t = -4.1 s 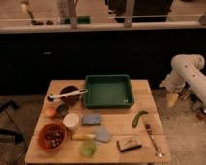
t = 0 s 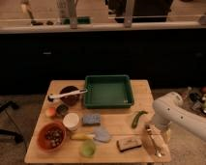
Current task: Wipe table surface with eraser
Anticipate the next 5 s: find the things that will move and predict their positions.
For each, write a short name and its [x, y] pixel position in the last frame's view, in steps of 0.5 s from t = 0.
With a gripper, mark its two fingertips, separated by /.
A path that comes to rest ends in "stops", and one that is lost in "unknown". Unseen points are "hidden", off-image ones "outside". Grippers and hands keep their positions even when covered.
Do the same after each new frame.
robot's right gripper: [165, 141]/[147, 124] [163, 144]/[144, 127] [161, 145]/[143, 127] [158, 149]/[142, 129] [153, 151]/[140, 130] [146, 151]/[134, 130] [141, 155]/[130, 132] [138, 155]/[128, 132] [135, 155]/[126, 132] [134, 153]/[127, 136] [131, 145]/[130, 141]

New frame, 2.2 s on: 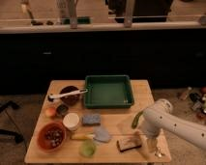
rectangular whiteboard eraser: [129, 144] [130, 144] [130, 144] [130, 144] [130, 143] [130, 143] [130, 143] [130, 143] [130, 141] [132, 139] [132, 139]
robot's right gripper: [151, 151]/[138, 130] [144, 153]/[132, 131] [140, 155]/[130, 132] [137, 155]/[127, 132] [135, 155]/[126, 133] [133, 149]/[128, 138] [132, 143]/[131, 140] [131, 141]/[131, 138] [131, 139]/[130, 137] stops

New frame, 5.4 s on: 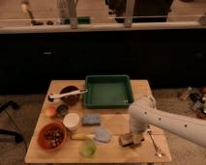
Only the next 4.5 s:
rectangular whiteboard eraser: [132, 139] [128, 141] [126, 145] [130, 150] [134, 145] [134, 138] [127, 138] [127, 142] [132, 143] [137, 143]
robot's right gripper: [132, 137]/[131, 135] [130, 136]/[129, 134] [127, 141]/[125, 139] [132, 148]/[131, 145] [134, 146]/[133, 144] [137, 133]/[136, 131] [128, 132]/[127, 130] [126, 141]/[125, 139] [133, 147]/[132, 145] [138, 141]/[136, 139]

